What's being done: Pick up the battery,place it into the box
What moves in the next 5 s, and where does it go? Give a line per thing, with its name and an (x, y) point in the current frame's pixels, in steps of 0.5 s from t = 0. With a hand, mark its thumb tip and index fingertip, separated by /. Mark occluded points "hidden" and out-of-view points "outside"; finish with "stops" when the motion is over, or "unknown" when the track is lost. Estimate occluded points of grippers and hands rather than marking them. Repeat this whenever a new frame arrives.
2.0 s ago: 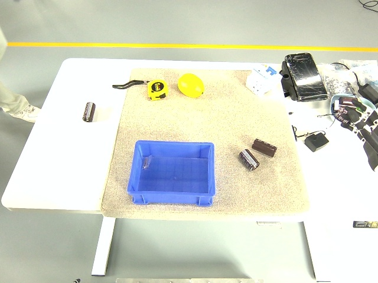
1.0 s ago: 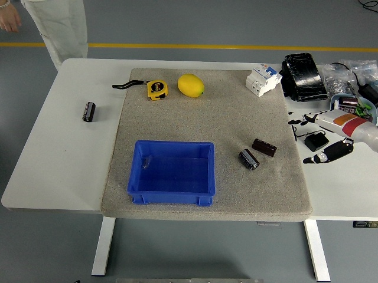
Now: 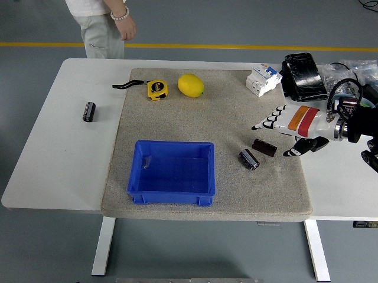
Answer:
dark cylindrical battery: (264, 147) (264, 147) (264, 147) (266, 148) (268, 150) (270, 150) (270, 145) (259, 124) (227, 107) (192, 115) (178, 145)
right robot hand: (283, 154)/(252, 129) (281, 151)/(249, 135) (279, 156)/(248, 141) (283, 155)/(252, 142) (280, 156)/(252, 145) (282, 156)/(255, 146) (282, 150)/(255, 140) (272, 130)/(244, 119) (240, 115)/(211, 100) (206, 122)/(174, 109) (193, 149)/(159, 141)
human hand with bracelet: (135, 32)/(131, 39) (146, 23)/(142, 28) (136, 32)/(132, 38) (109, 31)/(107, 36) (76, 20)/(72, 25) (76, 16)/(72, 22) (70, 1)/(66, 5) outside outside outside outside

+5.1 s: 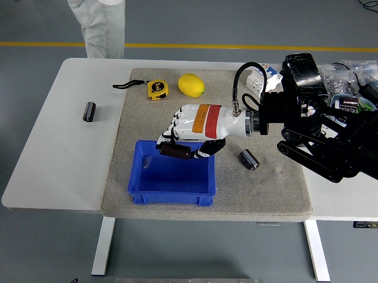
dark cylindrical battery: (175, 151) (169, 168) (153, 177) (150, 178) stops
dark cylindrical battery: (249, 160) (249, 160) (249, 160) (249, 160) (249, 160) (249, 160) (249, 160) (247, 160) (247, 148) (238, 132) (202, 136)
right robot hand: (191, 155)/(157, 147) (186, 159)/(147, 144) (191, 154)/(148, 133) (231, 143)/(194, 118) (257, 167)/(224, 144) (261, 173)/(230, 150) (259, 173)/(231, 151) (250, 171)/(237, 157) (249, 159)/(239, 146) (241, 144)/(230, 131) (207, 146)/(190, 131)

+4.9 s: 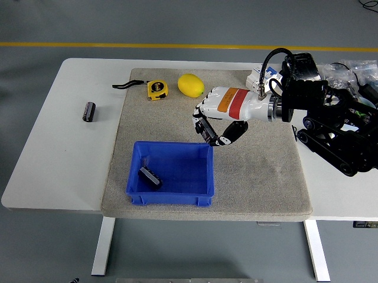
dark cylindrical battery: (206, 130) (187, 158) (198, 172) (201, 172) stops
right robot hand: (211, 143)/(197, 130) (194, 157)/(162, 136) (199, 159)/(155, 126) (208, 144)/(176, 106) (254, 112)/(237, 78) (326, 74)/(320, 58) outside outside outside outside outside
left robot hand: (87, 282)/(78, 279) (87, 282)/(78, 277) (88, 282)/(79, 275) (88, 282)/(80, 275) (89, 282)/(80, 275) (89, 282)/(80, 276) (88, 282)/(79, 275) (89, 282)/(81, 275) (91, 282)/(82, 274) (90, 282)/(81, 272) (92, 282)/(83, 274)

